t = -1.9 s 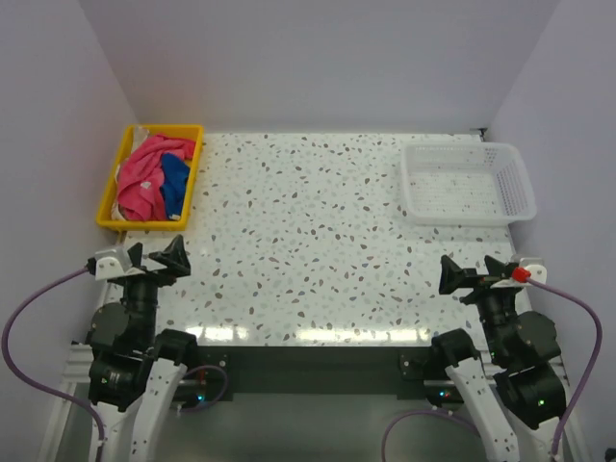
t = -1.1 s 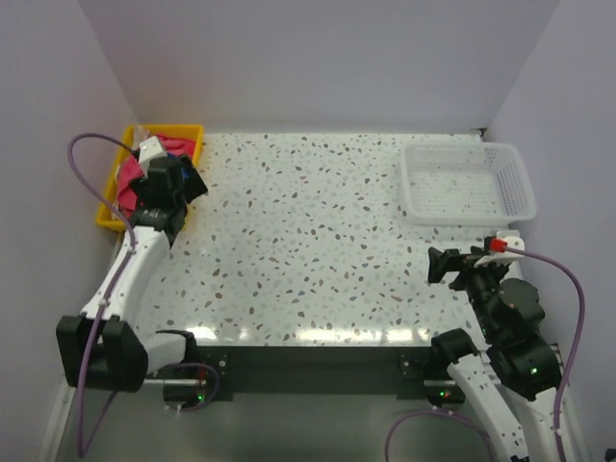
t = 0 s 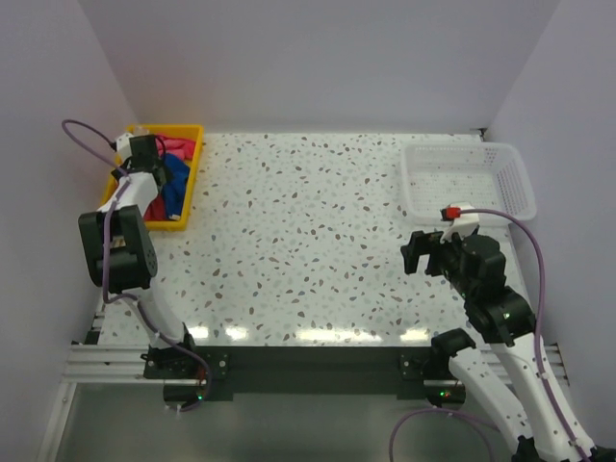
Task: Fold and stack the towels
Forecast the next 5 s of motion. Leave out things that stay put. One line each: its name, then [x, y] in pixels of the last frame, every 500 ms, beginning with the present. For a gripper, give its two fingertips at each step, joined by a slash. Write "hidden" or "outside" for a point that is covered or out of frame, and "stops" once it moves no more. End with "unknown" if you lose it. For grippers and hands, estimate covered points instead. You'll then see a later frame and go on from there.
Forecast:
pink towel: [147, 177] [148, 177] [143, 146] [198, 100] [263, 198] [299, 253] [299, 253] [299, 253] [301, 254] [318, 268] [317, 269]
robot's left gripper: [138, 195]/[159, 181] [144, 188]/[144, 188] [104, 106]/[104, 106] [187, 31]/[187, 31] [274, 183]/[275, 183] [254, 262]/[281, 263] [261, 234]/[279, 231] [267, 233]/[282, 232] [276, 234]/[276, 234] [259, 262]/[259, 262] [243, 274]/[258, 273]
robot's right gripper: [402, 247]/[437, 240] [402, 247]/[437, 240] [399, 244]/[434, 237] [397, 224]/[433, 217] [386, 231]/[418, 222] [358, 253]/[385, 247] [318, 243]/[335, 237] [317, 249]/[327, 246] [328, 250]/[328, 250] [383, 291]/[383, 291] [377, 283]/[396, 282]

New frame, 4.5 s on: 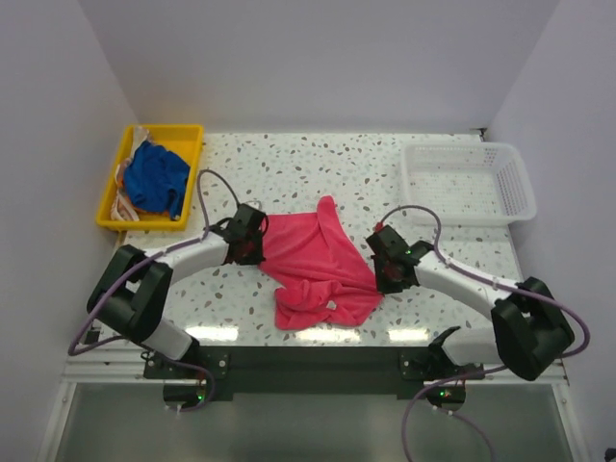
pink towel: [318, 268] [317, 269] [315, 270] [315, 270] [315, 270] [315, 270] [314, 266] [313, 254] [311, 242] [304, 175] [301, 145]
robot's left gripper: [259, 262]/[259, 262] [243, 274]/[258, 273] [232, 231]/[251, 229] [235, 235]/[253, 234] [235, 235]/[253, 233] [236, 234]/[253, 233] [239, 234]/[256, 233] [248, 233]/[253, 232] [252, 204]/[252, 204] [236, 89]/[236, 89] [194, 100]/[194, 100]
robot's right gripper: [383, 291]/[383, 291] [377, 283]/[396, 282] [347, 217]/[361, 213] [335, 212]/[346, 208] [332, 208]/[342, 205] [336, 209]/[341, 207] [337, 209]/[337, 209] [337, 209]/[337, 209] [339, 198]/[339, 198] [369, 92]/[369, 92] [409, 100]/[409, 100]

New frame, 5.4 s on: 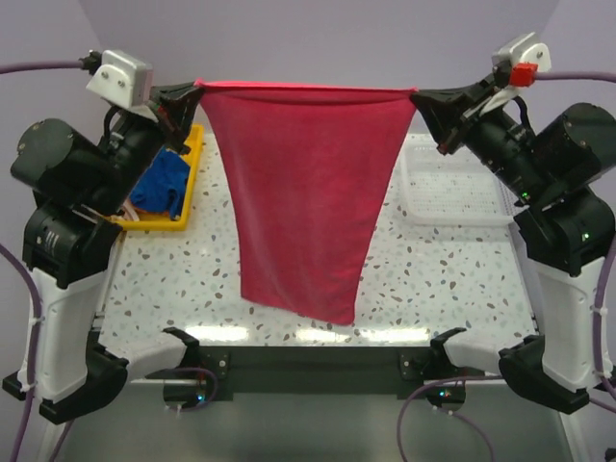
pink towel: [304, 191] [300, 204] [298, 207] [297, 212] [297, 227] [297, 228] [297, 232] [296, 234] stops
robot's left gripper: [197, 82]/[197, 82] [239, 104]/[239, 104] [239, 118]/[239, 118] [240, 150]/[240, 150] [240, 194]/[240, 194] [237, 184]/[237, 184] [238, 232]/[238, 232] [242, 251]/[242, 251] [237, 226]/[237, 226] [241, 255]/[241, 255] [245, 270]/[245, 270]
robot's right gripper: [419, 88]/[419, 88] [363, 94]/[363, 94] [345, 116]/[345, 116] [352, 146]/[352, 146] [351, 188]/[351, 188] [352, 187]/[352, 187] [350, 228]/[350, 228] [349, 245]/[349, 245] [349, 224]/[349, 224] [353, 241]/[353, 241] [352, 250]/[352, 250]

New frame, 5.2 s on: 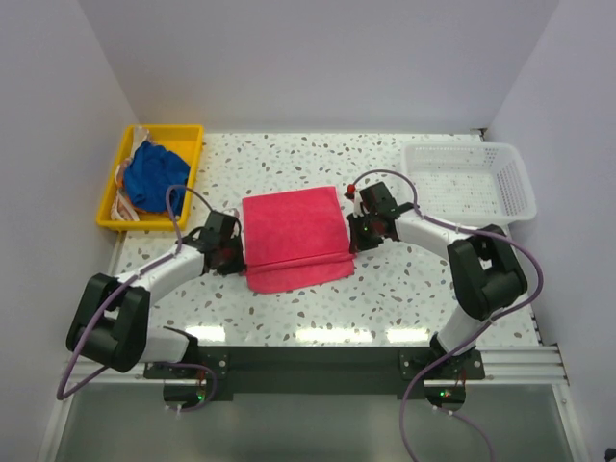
robot's left gripper: [244, 269]/[244, 269] [240, 244]/[240, 244] [245, 275]/[245, 275] [244, 282]/[249, 281] [236, 265]/[256, 261] [261, 265]/[269, 264] [275, 285]/[282, 286] [274, 298]/[281, 300] [261, 286]/[269, 286] [250, 289]/[254, 288] [249, 296]/[249, 296]
robot's right gripper: [352, 250]/[352, 250] [354, 233]/[354, 233] [355, 253]/[355, 253] [352, 256]/[355, 255] [341, 247]/[352, 242] [328, 253]/[338, 249] [329, 256]/[338, 252] [338, 265]/[347, 260] [348, 278]/[357, 274] stops

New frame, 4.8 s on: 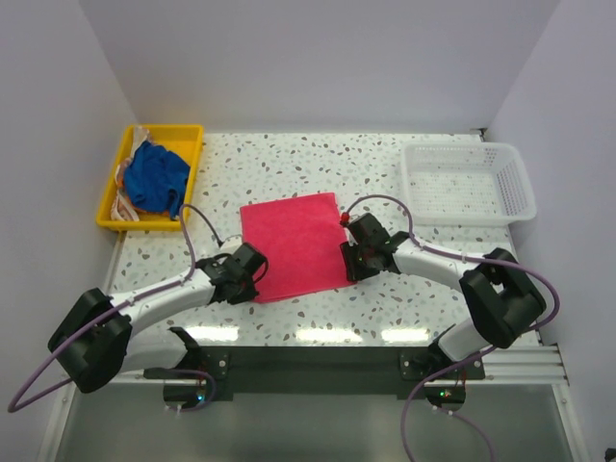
pink towel: [296, 246] [296, 249] [295, 251] [295, 251] [305, 261] stops
robot's left gripper: [248, 296]/[249, 296] [250, 295]/[250, 295] [242, 290]/[250, 288] [257, 285]/[260, 285] [254, 300]/[260, 299] [261, 228]/[267, 226] [259, 222]/[261, 222] [249, 201]/[263, 203] [250, 202]/[266, 211] [252, 206]/[266, 215] [253, 210]/[266, 220]
robot's right gripper: [348, 278]/[356, 275] [356, 286]/[365, 284] [351, 263]/[359, 261] [345, 270]/[347, 270] [357, 289]/[360, 288] [339, 216]/[341, 215] [347, 215]/[347, 215] [344, 205]/[353, 201] [346, 203]/[354, 196] [346, 212]/[352, 207] [348, 211]/[348, 211]

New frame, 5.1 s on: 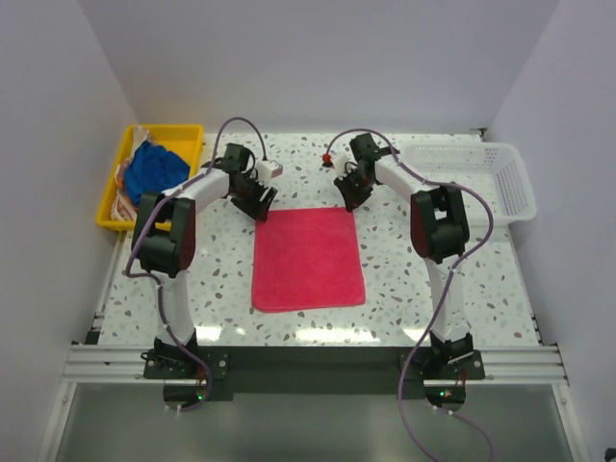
robot's left gripper: [253, 210]/[266, 220] [253, 211]/[263, 219] [256, 209]/[263, 214] [257, 211]/[262, 215] [261, 214]/[261, 214] [257, 208]/[257, 208] [249, 210]/[249, 210] [251, 224]/[251, 224] [254, 240]/[254, 240] [255, 259]/[255, 259] [253, 266]/[253, 266]
robot's right gripper: [348, 211]/[348, 211] [347, 211]/[347, 211] [347, 211]/[347, 211] [347, 211]/[347, 211] [347, 210]/[347, 210] [346, 197]/[346, 197] [351, 195]/[351, 195] [358, 204]/[358, 204] [364, 232]/[364, 232] [364, 239]/[364, 239] [364, 247]/[364, 247]

